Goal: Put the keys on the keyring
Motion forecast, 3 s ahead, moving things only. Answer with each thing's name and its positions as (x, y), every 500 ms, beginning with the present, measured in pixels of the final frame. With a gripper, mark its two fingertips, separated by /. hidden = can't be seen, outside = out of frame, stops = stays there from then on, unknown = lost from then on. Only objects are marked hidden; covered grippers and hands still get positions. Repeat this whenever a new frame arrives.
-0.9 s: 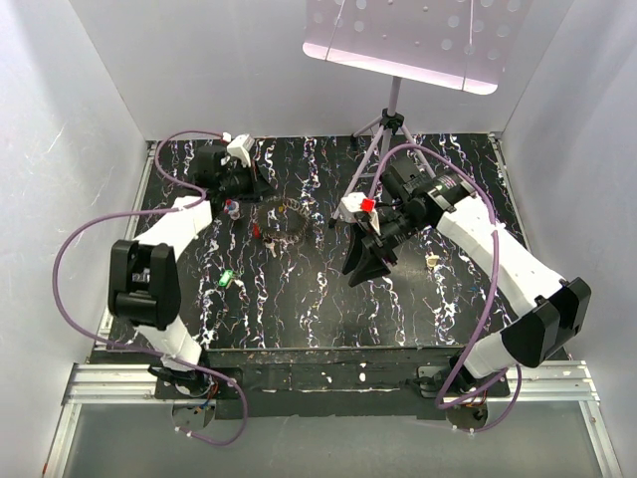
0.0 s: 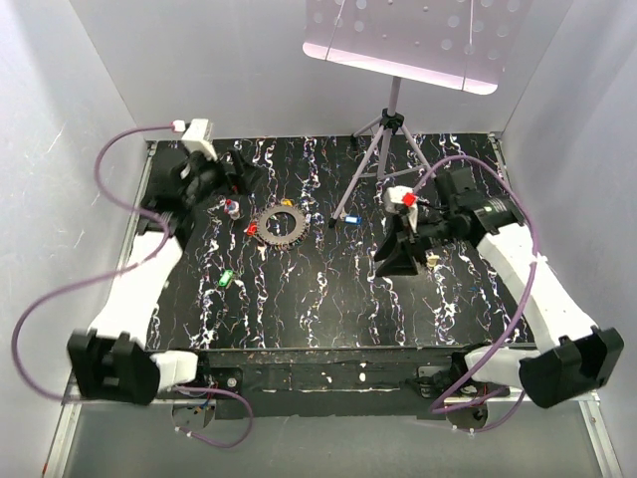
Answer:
robot's left gripper: (234, 167)/(263, 170) (211, 219)/(244, 225) (209, 239)/(242, 241) (205, 244)/(239, 245) (201, 245)/(235, 244) stops
robot's right gripper: (375, 273)/(373, 259) (412, 253)/(425, 235) (431, 237)/(456, 227) (428, 240)/(452, 228) (429, 234)/(454, 226) (432, 227)/(458, 223) (433, 227)/(460, 224)

